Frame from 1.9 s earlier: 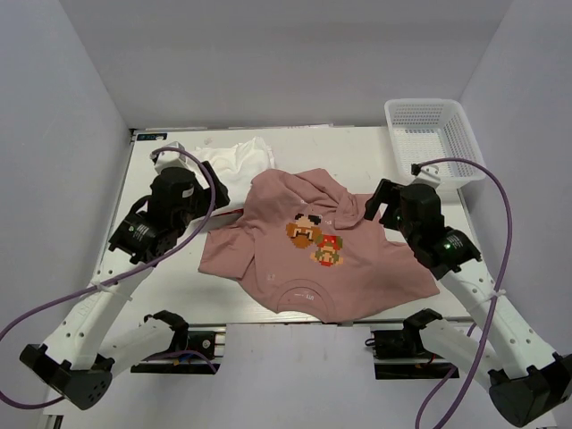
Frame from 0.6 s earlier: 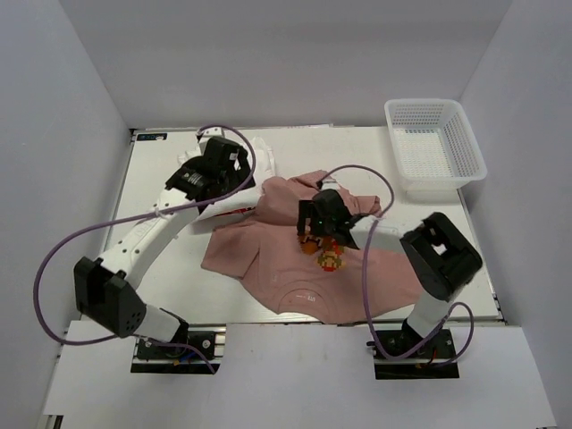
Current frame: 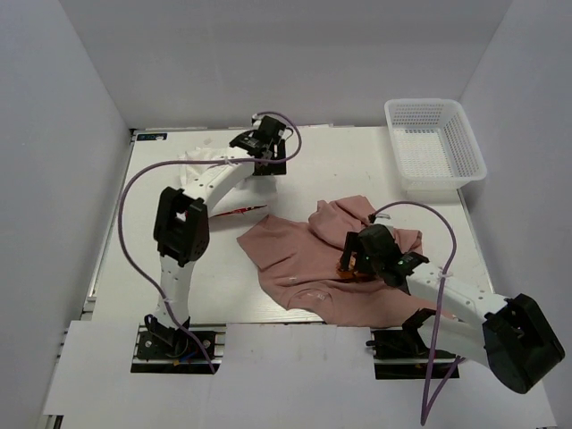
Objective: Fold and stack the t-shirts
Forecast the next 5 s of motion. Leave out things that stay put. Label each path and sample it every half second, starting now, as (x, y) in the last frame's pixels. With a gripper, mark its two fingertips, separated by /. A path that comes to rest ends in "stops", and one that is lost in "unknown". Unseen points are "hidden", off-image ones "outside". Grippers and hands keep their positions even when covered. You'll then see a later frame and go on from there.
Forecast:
pink t-shirt with pixel-art print: (347, 267) (347, 267) (344, 262) (341, 259) (341, 258) (341, 258) (342, 258) (303, 232) (286, 222) stops
folded shirt stack with white t-shirt on top: (228, 181) (216, 178) (188, 162) (171, 151) stops
robot's left gripper: (248, 173)/(275, 172) (229, 185)/(256, 186) (196, 169)/(222, 173) (180, 153)/(205, 156) (185, 143)/(213, 145) (250, 231)/(273, 230) (259, 237)/(284, 234) (255, 157)/(277, 150) (251, 166)/(276, 162) (276, 274)/(302, 283) (273, 301)/(298, 315)
robot's right gripper: (342, 259)/(368, 263) (340, 258)/(367, 260) (333, 249)/(359, 251) (327, 244)/(353, 245) (322, 227)/(348, 226) (353, 254)/(380, 259) (343, 266)/(369, 268) (280, 258)/(301, 251) (281, 233)/(306, 226) (353, 230)/(383, 235) (343, 237)/(373, 237)

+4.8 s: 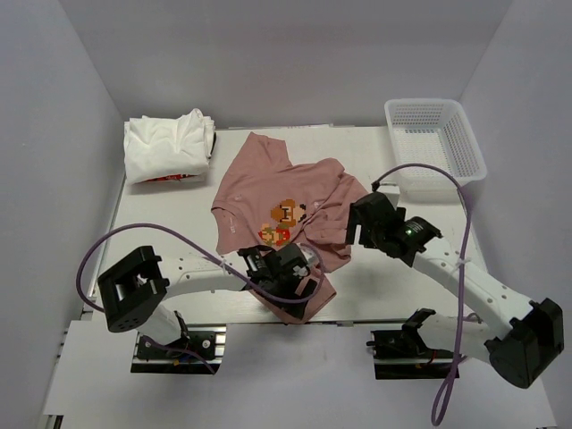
pink t-shirt with pixel-art print: (286, 222) (284, 222) (282, 222) (280, 223) (280, 223) (286, 213) (295, 206) (301, 233) (309, 265) (295, 253) (286, 245)
robot's left gripper: (277, 301)/(302, 316) (281, 303)/(286, 305) (265, 298)/(265, 298) (252, 286)/(252, 286) (250, 288)/(250, 288) (250, 266)/(250, 266) (207, 182)/(207, 182) (91, 111)/(91, 111) (244, 133)/(244, 133) (224, 136)/(244, 133) (238, 143)/(270, 144)
robot's right gripper: (351, 234)/(382, 237) (318, 233)/(345, 227) (306, 232)/(320, 228) (330, 226)/(330, 226) (306, 243)/(330, 233) (352, 218)/(352, 218) (439, 153)/(439, 153) (543, 127)/(543, 127) (396, 150)/(396, 150) (356, 160)/(382, 168) (356, 184)/(384, 191)

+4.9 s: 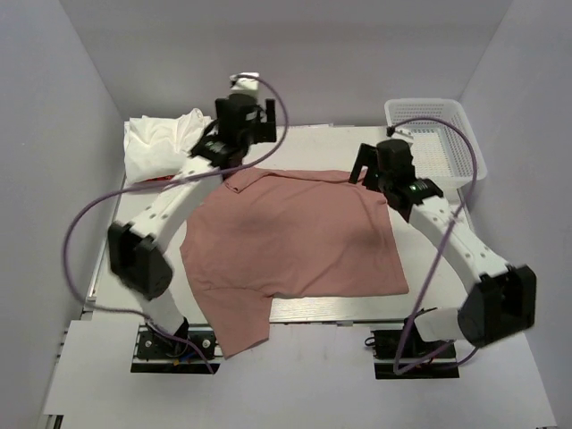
pink t-shirt with pixel-art print: (286, 245) (286, 245) (286, 245) (287, 243) (288, 231) (288, 223) (288, 222) (288, 221) (288, 219) (287, 216) (287, 213)
robot's left gripper: (239, 125)/(271, 126) (226, 217)/(255, 212) (225, 198)/(251, 192) (236, 181)/(254, 177) (254, 151)/(254, 151) (254, 135)/(275, 130) (230, 182)/(254, 176) (221, 196)/(245, 188) (219, 195)/(244, 188) stops
robot's right gripper: (354, 173)/(382, 179) (351, 215)/(377, 220) (340, 206)/(365, 212) (349, 207)/(373, 214) (350, 207)/(374, 214) (351, 210)/(375, 216) (347, 183)/(372, 188) (337, 165)/(360, 170) (343, 147)/(366, 151) (349, 203)/(374, 207) (345, 188)/(369, 192)

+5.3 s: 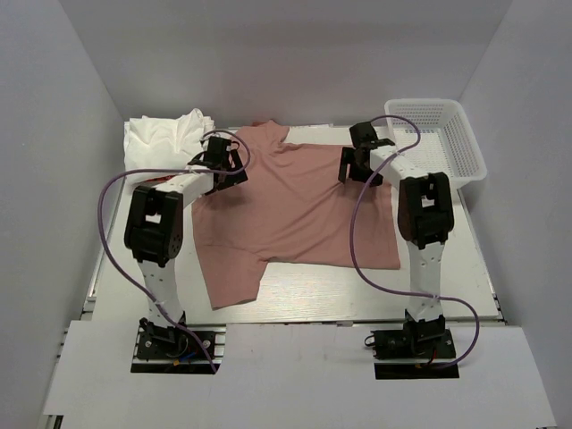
pink t-shirt with pixel-art print: (289, 208) (289, 208) (289, 208) (289, 208) (289, 207) (290, 201) (292, 191) (293, 182) (293, 181) (293, 180) (293, 187)
robot's left gripper: (217, 188)/(241, 180) (195, 247)/(219, 229) (213, 307)/(227, 294) (221, 297)/(221, 297) (221, 287)/(221, 287) (223, 260)/(223, 260) (229, 202)/(229, 202) (217, 173)/(229, 162) (210, 194)/(233, 178) (215, 205)/(236, 191) (212, 207)/(234, 192)
robot's right gripper: (345, 182)/(369, 185) (348, 203)/(375, 208) (360, 218)/(386, 228) (372, 259)/(398, 272) (374, 260)/(399, 274) (384, 256)/(384, 256) (378, 215)/(378, 215) (383, 182)/(385, 183) (357, 190)/(383, 199) (340, 189)/(364, 196) (346, 172)/(369, 181)

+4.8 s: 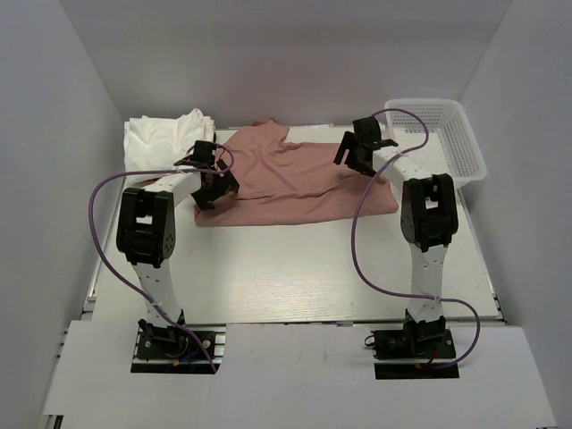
pink t-shirt with pixel-art print: (293, 180) (291, 203) (290, 226) (290, 237) (290, 237) (290, 237) (290, 237) (290, 236) (297, 229) (304, 221) (305, 221)
robot's left gripper: (213, 206)/(235, 192) (210, 218)/(232, 203) (201, 273)/(223, 254) (218, 263)/(240, 246) (232, 249)/(253, 233) (246, 199)/(267, 185) (223, 235)/(247, 222) (227, 253)/(252, 241) (243, 223)/(266, 212) (222, 236)/(248, 224) (206, 237)/(230, 222)
robot's right gripper: (340, 164)/(363, 172) (357, 194)/(380, 204) (364, 246)/(387, 259) (358, 236)/(382, 249) (359, 210)/(382, 223) (366, 205)/(391, 218) (366, 208)/(392, 221) (367, 214)/(392, 226) (366, 214)/(392, 226) (325, 219)/(350, 218) (253, 206)/(274, 195)

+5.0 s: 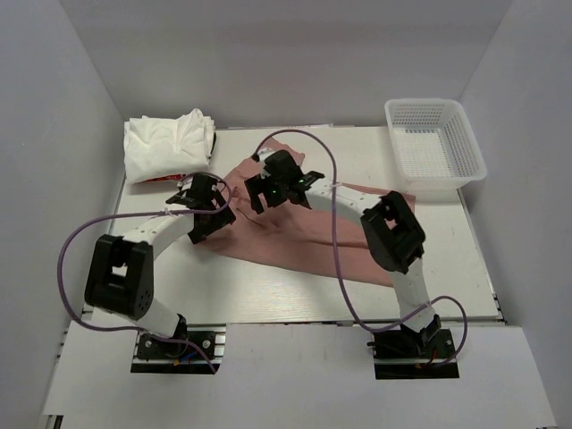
pink t-shirt with pixel-art print: (305, 221) (305, 220) (306, 219) (301, 223) (295, 227) (293, 229) (290, 230) stops
robot's left gripper: (206, 237)/(230, 222) (203, 247)/(226, 231) (203, 249)/(225, 233) (202, 256)/(223, 238) (197, 264)/(220, 245) (210, 256)/(233, 240) (205, 260)/(228, 244) (206, 205)/(230, 191) (228, 139)/(253, 135) (231, 156)/(249, 154) (243, 158)/(243, 158)
robot's right gripper: (253, 206)/(274, 195) (254, 215)/(260, 211) (265, 206)/(270, 205) (275, 196)/(298, 194) (306, 206)/(334, 206) (350, 255)/(377, 261) (345, 218)/(370, 226) (350, 191)/(377, 200) (354, 195)/(381, 202) (361, 197)/(388, 204) (361, 196)/(386, 205)

